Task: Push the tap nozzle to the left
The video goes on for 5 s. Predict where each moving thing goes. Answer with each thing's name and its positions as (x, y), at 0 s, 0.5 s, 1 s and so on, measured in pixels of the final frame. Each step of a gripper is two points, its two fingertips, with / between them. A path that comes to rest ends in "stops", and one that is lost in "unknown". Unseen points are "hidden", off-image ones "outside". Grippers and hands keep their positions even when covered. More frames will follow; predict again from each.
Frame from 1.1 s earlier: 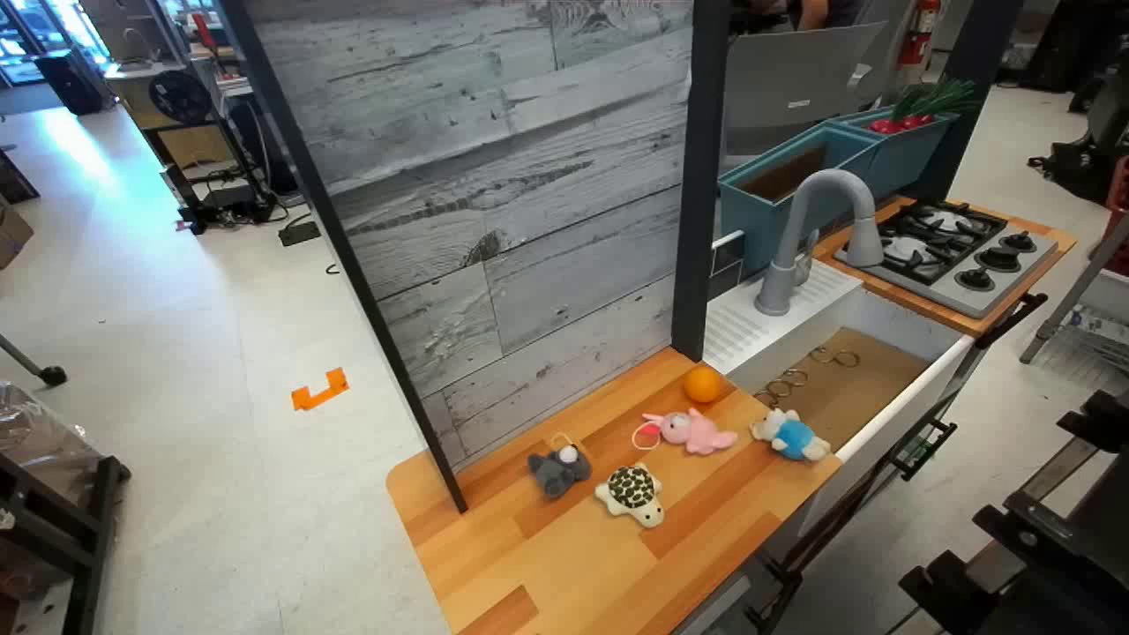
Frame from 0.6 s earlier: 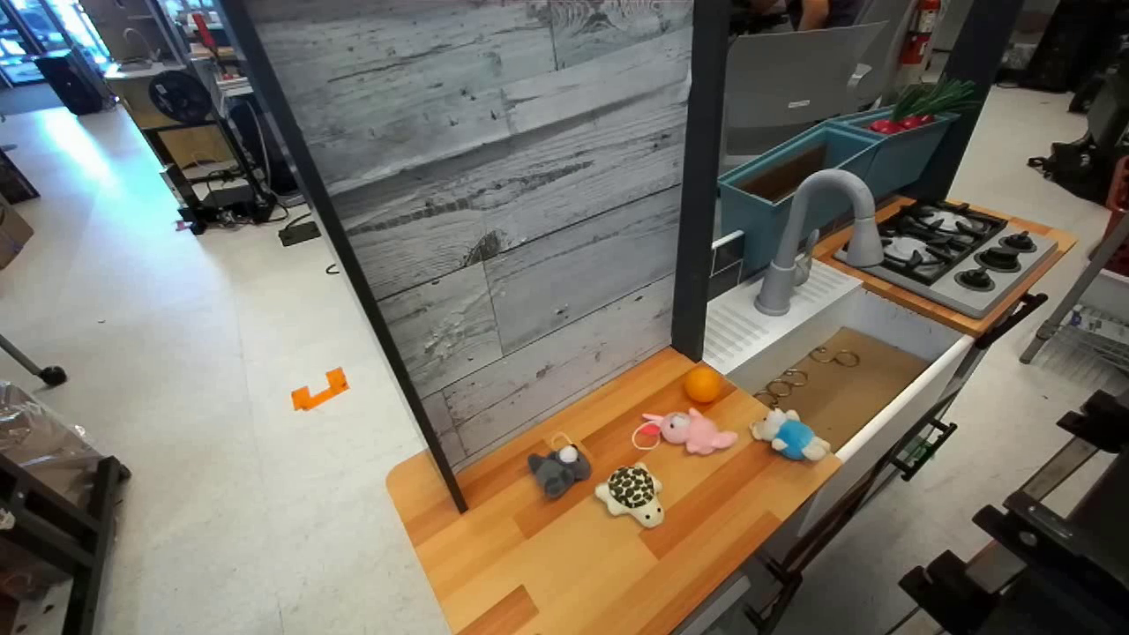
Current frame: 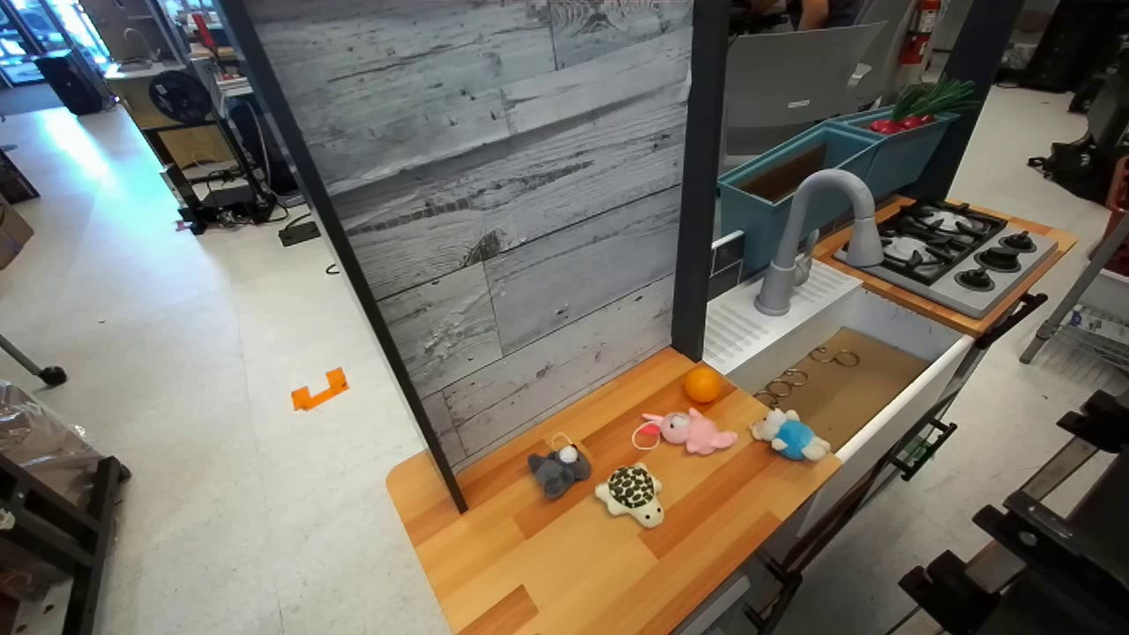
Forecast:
grey curved tap: (817, 236) (817, 236) (817, 236) (817, 236) (817, 236) (817, 236) (817, 236) (817, 236) (813, 238) (792, 244) (790, 245)
gripper: outside outside outside outside outside (1082, 229)/(999, 274) (931, 221)/(866, 248) (866, 242)/(815, 269) (857, 248)/(813, 274) (804, 285)/(762, 312) (811, 336)/(769, 366)

